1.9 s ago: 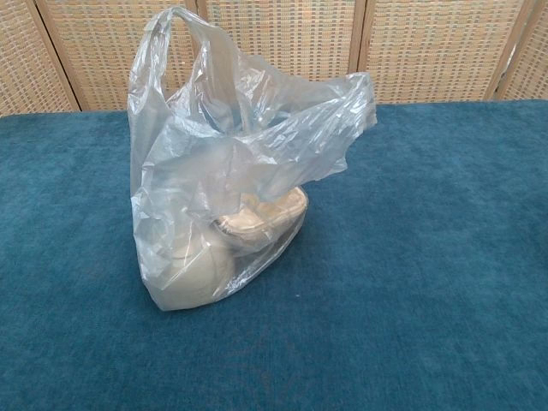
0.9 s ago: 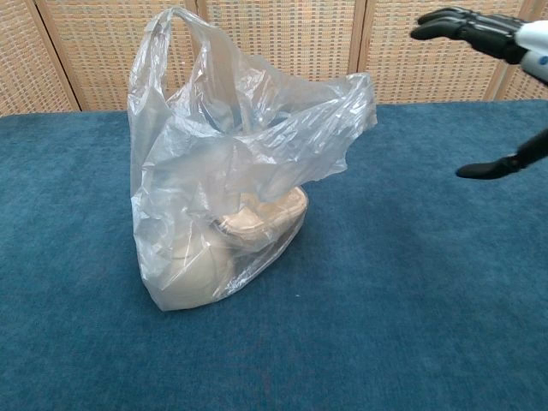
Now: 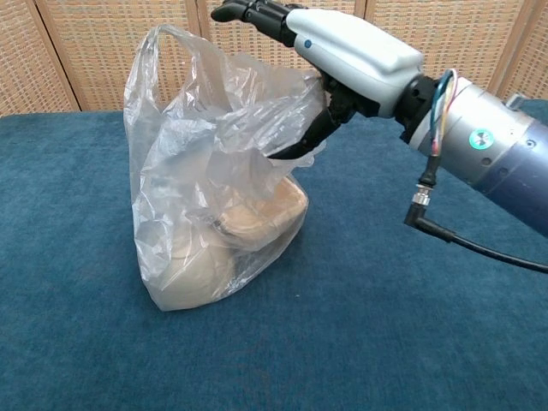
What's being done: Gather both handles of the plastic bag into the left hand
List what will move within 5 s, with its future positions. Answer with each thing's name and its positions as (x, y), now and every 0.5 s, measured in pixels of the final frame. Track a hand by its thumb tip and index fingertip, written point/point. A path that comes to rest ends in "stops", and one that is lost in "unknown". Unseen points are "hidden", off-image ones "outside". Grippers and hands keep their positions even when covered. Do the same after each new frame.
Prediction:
translucent plastic bag: (216, 170) (212, 173) (217, 166) (220, 161) (222, 146) (226, 134) (231, 129) (245, 132) stops
right robot hand: (267, 157)/(211, 15) (254, 131)/(249, 81) (274, 59)/(283, 12) (318, 37)/(324, 5) outside outside outside outside (301, 0)/(313, 0) outside outside

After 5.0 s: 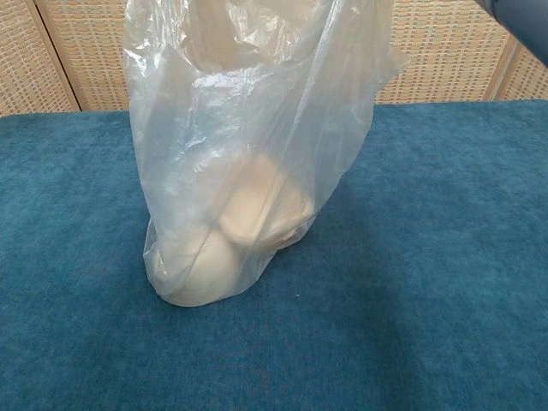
left robot hand: outside outside outside outside (86, 0)/(181, 0) (111, 0)/(211, 0) (107, 0)/(209, 8) (128, 0)/(235, 0) (133, 0)/(236, 0) (176, 0)/(279, 0) (174, 0)/(280, 0)

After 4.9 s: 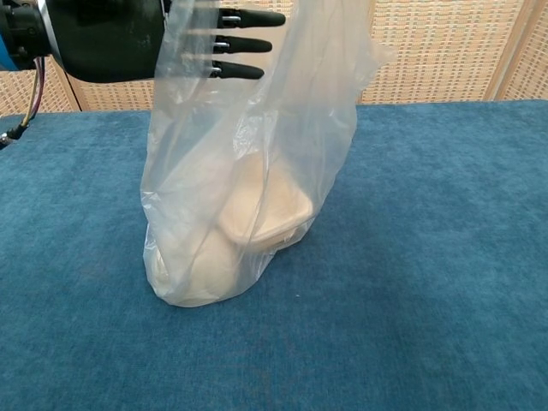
translucent plastic bag: (246, 141) (239, 144) (241, 150) (242, 151) (240, 152) (241, 153) (240, 156) (244, 162) (243, 160) (243, 155) (243, 151)
left robot hand: (176, 0)/(279, 0) (168, 0)/(283, 0) (188, 0)/(308, 0) (185, 5)/(302, 0) (204, 33)/(311, 0) (246, 58)/(341, 0) (293, 65)/(365, 0) (337, 74)/(384, 0) (349, 46)/(383, 0) (354, 15)/(381, 0) (345, 2)/(376, 0)

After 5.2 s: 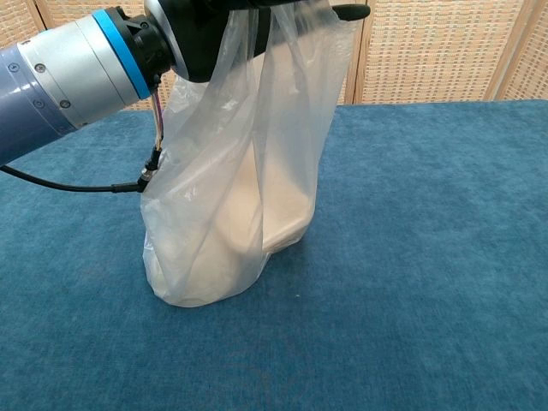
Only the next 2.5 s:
translucent plastic bag: (242, 151) (244, 149) (242, 146) (235, 142) (217, 137) (187, 128)
beige rectangular food container: (263, 203) (265, 203) (264, 203) (261, 201) (246, 189) (216, 168)
round cream bowl: (194, 263) (194, 263) (194, 263) (194, 262) (195, 257) (198, 247)

